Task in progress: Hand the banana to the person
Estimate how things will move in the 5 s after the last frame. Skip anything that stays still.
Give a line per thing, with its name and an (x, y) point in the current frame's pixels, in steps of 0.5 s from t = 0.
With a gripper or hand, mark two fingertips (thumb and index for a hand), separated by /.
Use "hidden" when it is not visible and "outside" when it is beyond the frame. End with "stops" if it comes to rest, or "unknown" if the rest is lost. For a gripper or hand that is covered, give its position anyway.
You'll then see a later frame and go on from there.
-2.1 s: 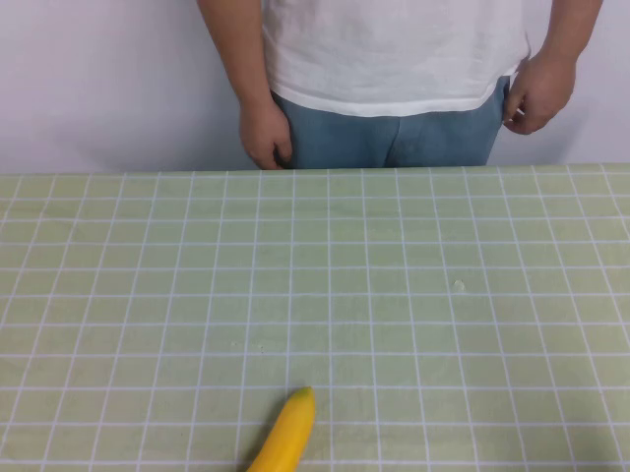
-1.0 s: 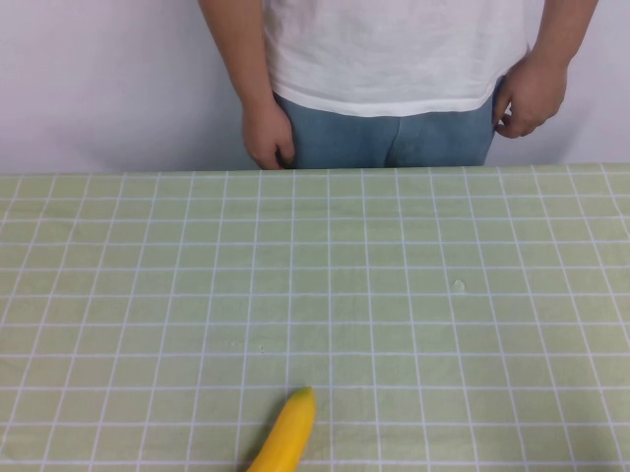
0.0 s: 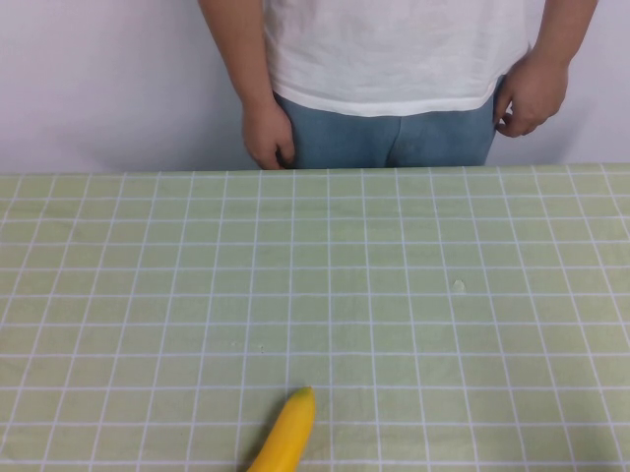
yellow banana: (276, 456) (276, 456) (276, 456) (276, 456) (276, 456) (276, 456) (276, 456) (276, 456) (240, 442) (234, 351) (283, 238)
black robot gripper: outside outside outside outside (111, 329)/(86, 373) (206, 407)/(176, 426) (227, 463)/(211, 470) (240, 470)/(258, 470) (214, 467)/(239, 470) (201, 392)/(230, 412) (235, 279)/(263, 313)
human hand on the left: (288, 161)/(282, 171) (288, 161)/(281, 171) (288, 161)/(282, 171) (289, 161)/(282, 171) (289, 161)/(282, 171) (289, 161)/(282, 171) (290, 161)/(283, 171) (290, 161)/(283, 171) (290, 161)/(285, 170) (262, 181)/(320, 233) (247, 203)/(320, 288)

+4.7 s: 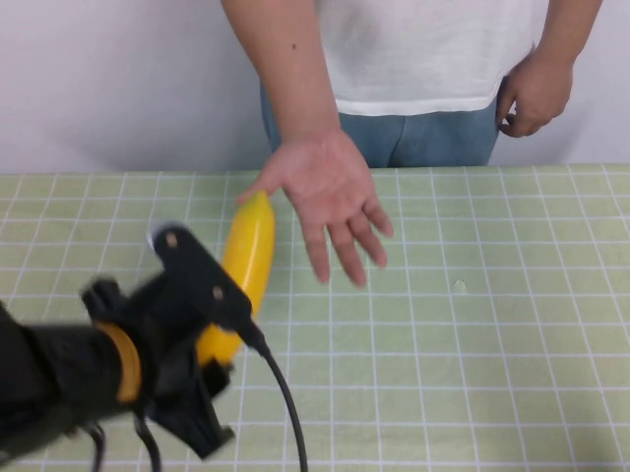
yellow banana: (233, 292) (316, 202) (313, 193) (313, 186) (307, 188) (303, 189) stops
black robot gripper: (195, 344)/(226, 372) (262, 236)/(287, 273) (289, 212)/(315, 256) (263, 189)/(316, 222) (153, 261)/(192, 290) (67, 353)/(87, 371) (33, 397)/(44, 408) outside outside (4, 433)/(11, 447) (4, 433)/(11, 447)
human hand on the left: (239, 201)/(324, 280) (252, 205)/(317, 293) (273, 187)/(325, 259) (307, 171)/(318, 181) (314, 177)/(315, 188) (319, 181)/(314, 193) stops

